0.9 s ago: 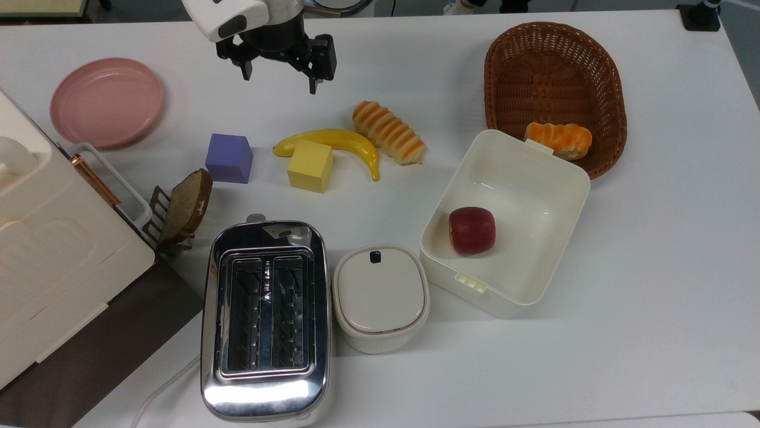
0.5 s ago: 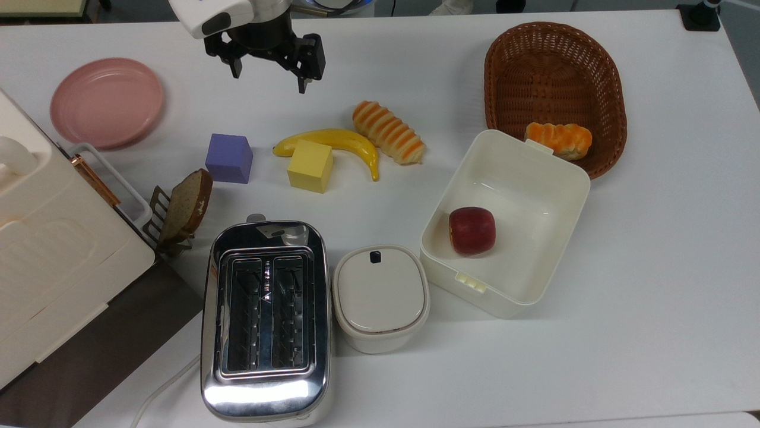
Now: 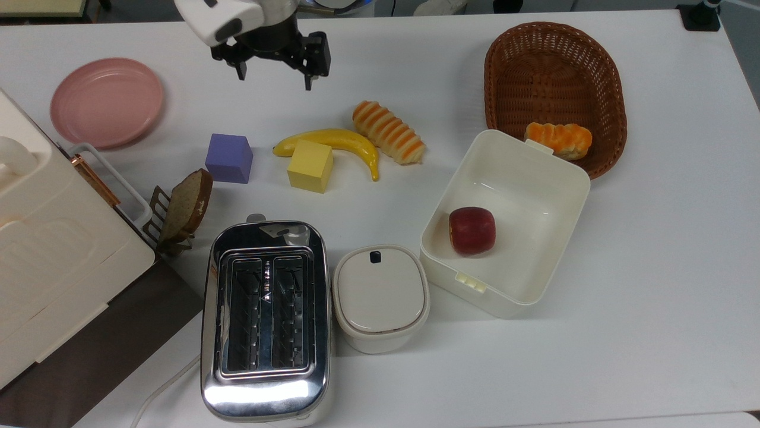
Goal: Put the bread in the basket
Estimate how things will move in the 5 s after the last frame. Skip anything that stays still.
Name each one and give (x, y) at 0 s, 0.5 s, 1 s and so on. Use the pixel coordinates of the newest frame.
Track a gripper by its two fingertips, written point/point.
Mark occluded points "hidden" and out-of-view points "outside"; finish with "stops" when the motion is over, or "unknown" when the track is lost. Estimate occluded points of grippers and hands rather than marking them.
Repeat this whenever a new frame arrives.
striped bread roll: (388, 132) (388, 132) (388, 132) (388, 132) (393, 139) (386, 137) (383, 136) (382, 136) (383, 135) (400, 117) (458, 95)
yellow banana: (334, 144) (334, 144) (334, 144) (334, 144) (328, 158) stops
gripper: (246, 74)/(306, 83) (289, 79)/(343, 63) (346, 93)/(388, 68) (353, 132)/(391, 109) (368, 141)/(394, 128) (369, 129)/(393, 118) (379, 99)/(405, 87) (359, 108)/(406, 96) (367, 135)/(412, 128) (386, 135)/(396, 134) (449, 101)/(459, 101)

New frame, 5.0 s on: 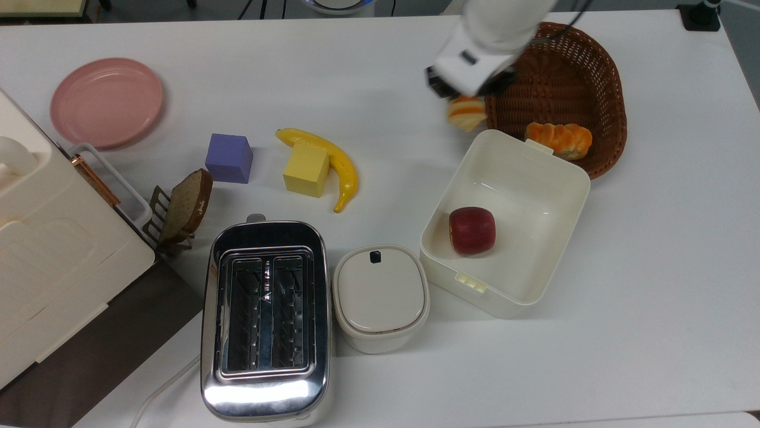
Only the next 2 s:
striped bread roll: (463, 94) (516, 95) stops
gripper: (454, 100)/(465, 99) (504, 77)/(541, 78) (494, 72)/(543, 75) (390, 57)/(446, 65) (259, 54)/(317, 69)

